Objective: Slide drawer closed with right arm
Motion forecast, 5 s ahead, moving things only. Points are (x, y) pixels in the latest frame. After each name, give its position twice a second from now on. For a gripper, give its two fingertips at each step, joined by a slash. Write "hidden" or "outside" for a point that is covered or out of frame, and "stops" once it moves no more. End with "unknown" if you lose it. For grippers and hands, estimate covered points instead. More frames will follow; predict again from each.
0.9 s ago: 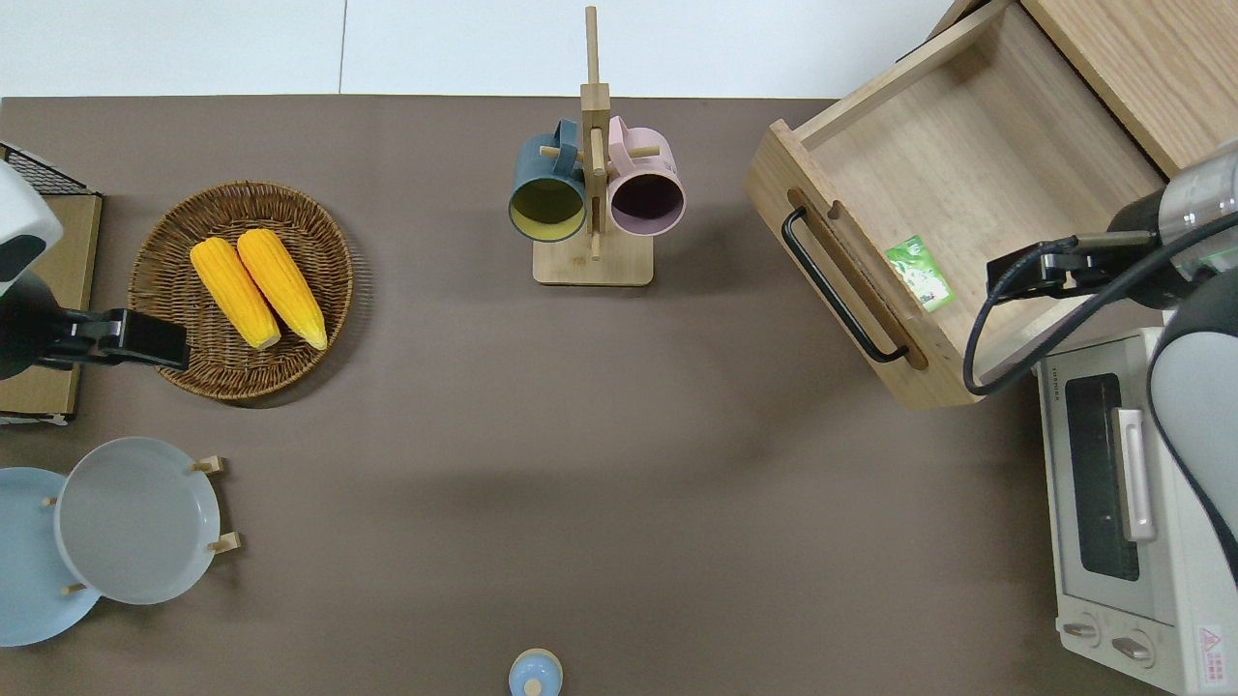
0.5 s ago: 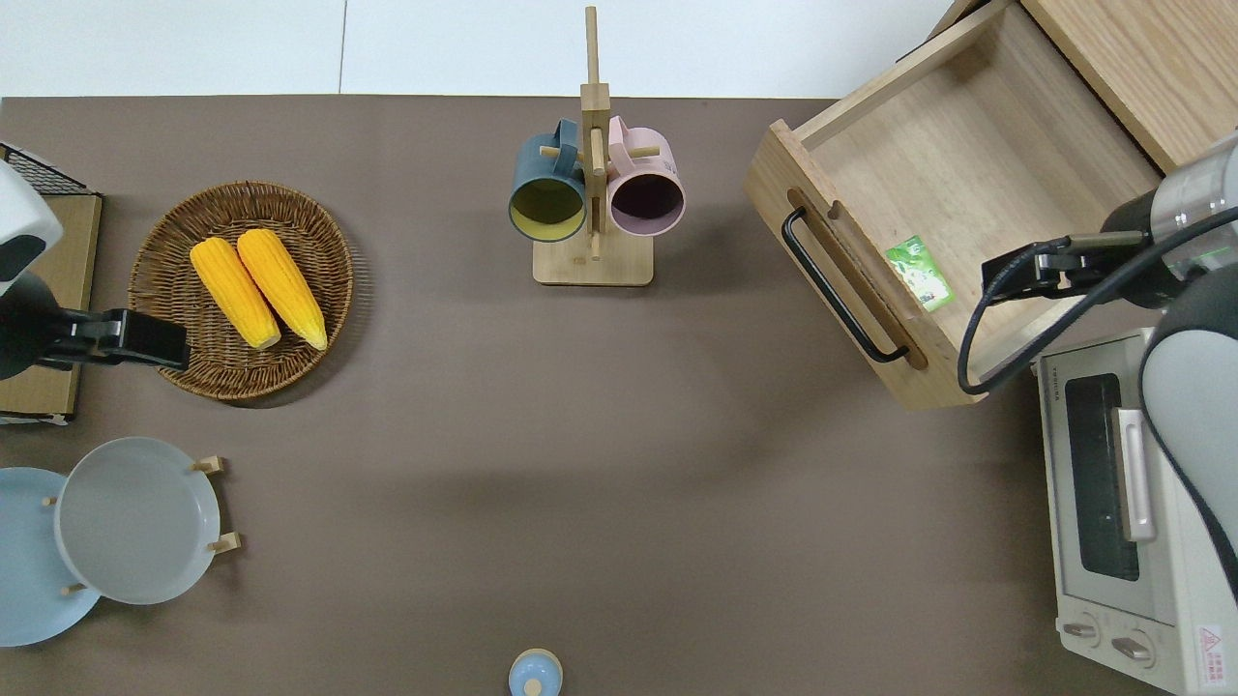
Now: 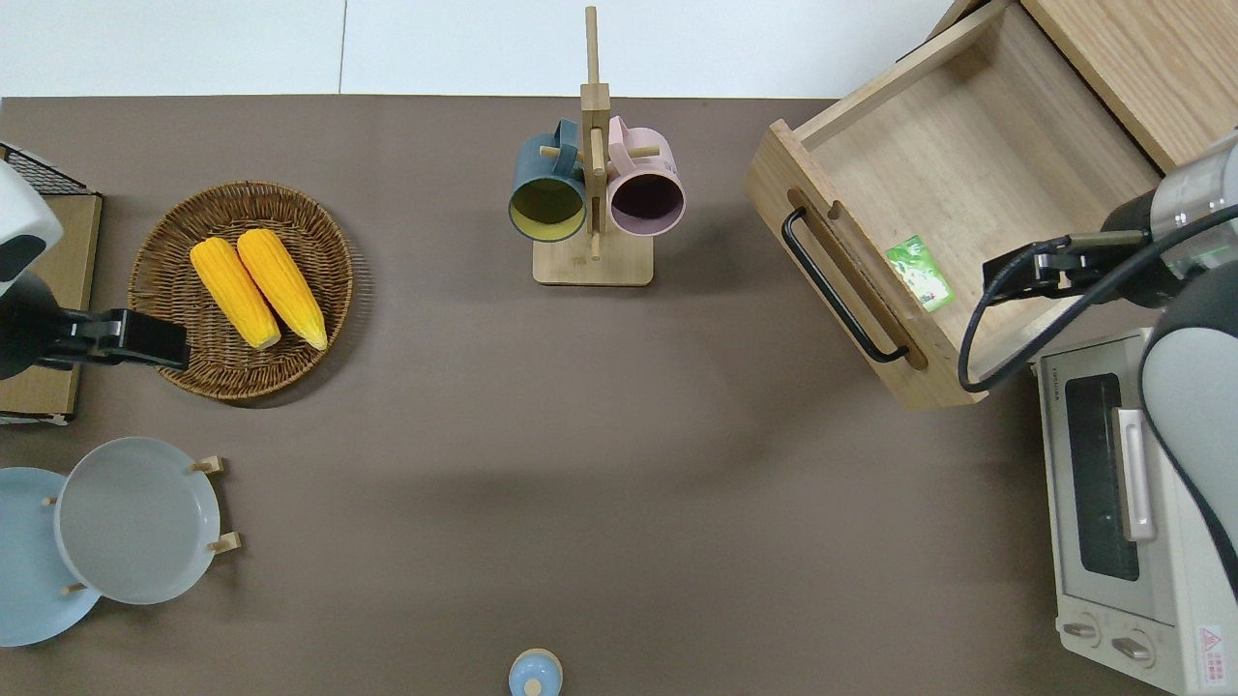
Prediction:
right gripper: (985, 269)/(987, 294) (1034, 272)/(1036, 296) (1049, 276)/(1051, 299) (1004, 286)/(1006, 309) (921, 312)/(919, 334) (837, 339)/(832, 360) (816, 327)/(817, 348) (809, 309)/(817, 330) (823, 288)/(834, 307) (839, 274)/(852, 292) (861, 257)/(874, 274)

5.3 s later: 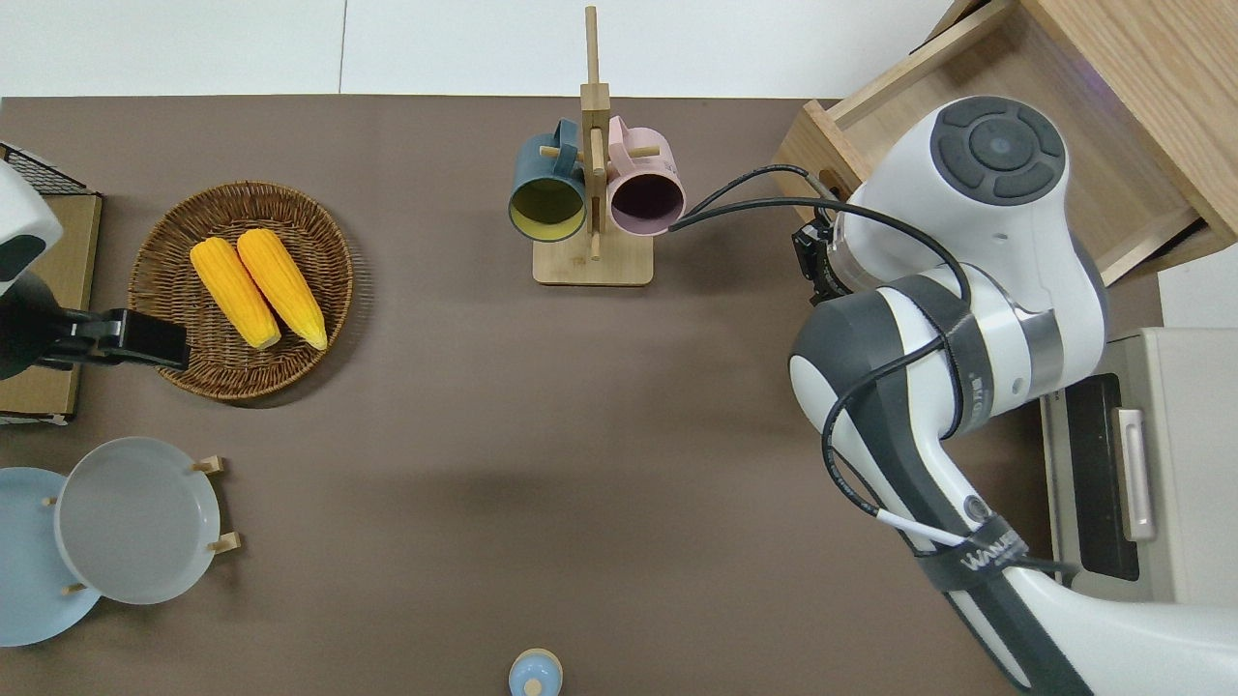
wooden drawer with black handle: (1002, 182) (1054, 147) (1104, 114) (1138, 92) (1169, 72) (1185, 61) stops
right gripper: (884, 242)/(898, 259) (937, 207)/(951, 225) (988, 174)/(1001, 192) (1023, 152)/(1037, 169) (1055, 132)/(1068, 150) (1072, 122)/(1086, 140) (1068, 126)/(1081, 143) (1012, 157)/(1025, 174) (963, 211)/(973, 230) (968, 255)/(971, 276) (999, 266)/(1001, 289)

